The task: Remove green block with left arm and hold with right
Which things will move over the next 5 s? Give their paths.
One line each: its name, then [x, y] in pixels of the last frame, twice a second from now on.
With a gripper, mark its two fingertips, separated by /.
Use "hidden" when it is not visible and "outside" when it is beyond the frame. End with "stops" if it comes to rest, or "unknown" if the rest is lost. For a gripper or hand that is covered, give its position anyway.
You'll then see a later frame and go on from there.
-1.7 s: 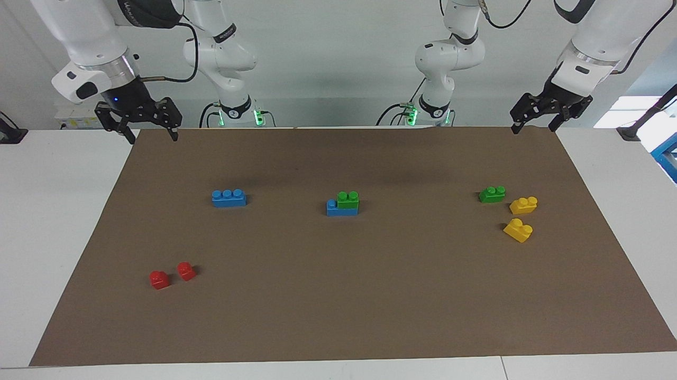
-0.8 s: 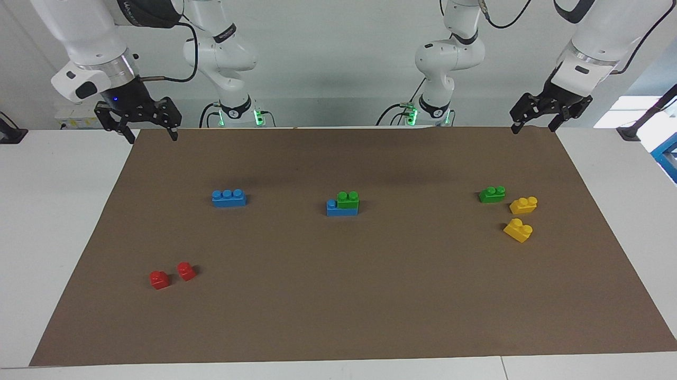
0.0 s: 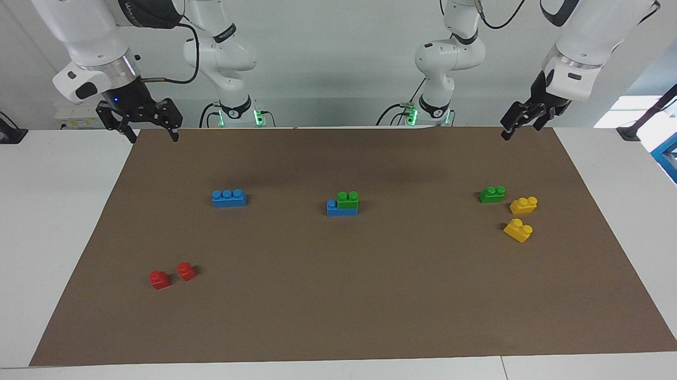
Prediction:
robot's left gripper: [507, 137]/[536, 128] [460, 146]/[475, 126] [430, 156]/[430, 133] [391, 177]/[387, 155] [368, 197]/[362, 174] [364, 204]/[355, 181] [357, 210]/[350, 187] stops
robot's right gripper: [136, 140]/[175, 139] [158, 134]/[191, 142] [217, 135]/[237, 153] [264, 143]/[274, 164] [293, 154]/[299, 179] [308, 163]/[312, 188] [314, 178]/[317, 203] [325, 190]/[327, 214] [328, 196]/[330, 219] [335, 199]/[337, 221] [339, 207]/[340, 216]

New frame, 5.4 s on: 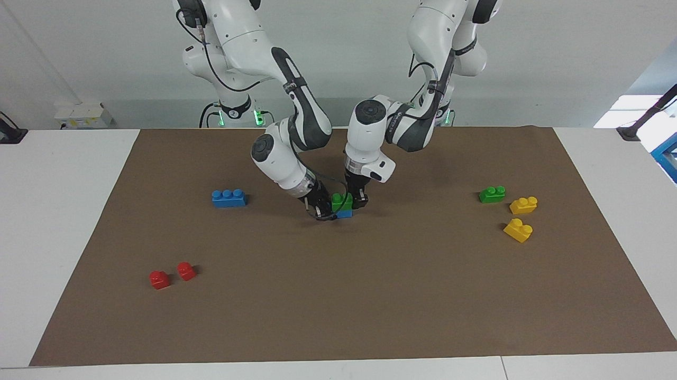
green block: [343, 202] [342, 202] [342, 201] [352, 199] [379, 202] [413, 210] [447, 210] [464, 210] stops
long blue block: [336, 210] [337, 210] [337, 210] [338, 210] [336, 209] [328, 209] [277, 212] [243, 222] [227, 229] [222, 237] [225, 240]
robot's left gripper: [355, 209]/[350, 196] [354, 212]/[348, 195] [350, 208]/[347, 200] [356, 205]/[353, 196] [385, 207]/[381, 198] [425, 218]/[421, 209] [458, 219]/[457, 210] [476, 220]/[477, 211] [474, 222]/[477, 214] [473, 222]/[477, 215] [476, 225]/[483, 212]
robot's right gripper: [333, 210]/[335, 218] [333, 210]/[335, 218] [333, 210]/[335, 218] [338, 209]/[339, 218] [336, 209]/[337, 218] [326, 209]/[328, 218] [271, 213]/[272, 223] [237, 225]/[238, 234] [221, 231]/[222, 240] [219, 238]/[220, 248] [222, 241]/[224, 250]

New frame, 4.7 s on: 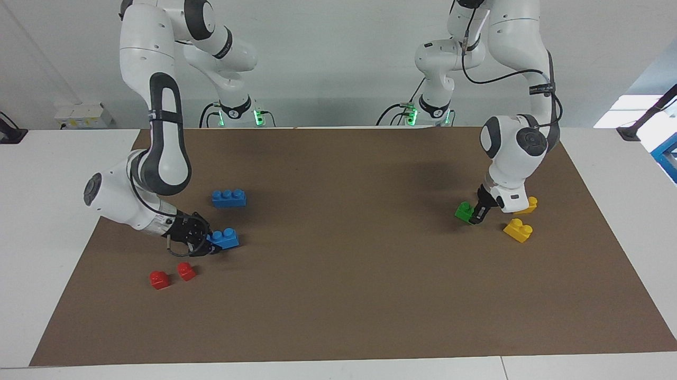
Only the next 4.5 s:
robot's left gripper: [473, 223]/[477, 215] [478, 226]/[487, 208] [490, 220]/[501, 200] [505, 206]/[518, 185] [512, 171]/[538, 159] [511, 145]/[541, 136] [515, 137]/[547, 129] [514, 135]/[546, 128] [511, 142]/[543, 136] [513, 143]/[546, 137]
robot's right gripper: [219, 241]/[220, 250] [223, 240]/[224, 250] [228, 229]/[232, 252] [234, 217]/[242, 240] [240, 210]/[249, 233] [234, 198]/[260, 207] [198, 174]/[235, 172] [165, 126]/[205, 123] [150, 133]/[189, 132] [150, 134]/[189, 133]

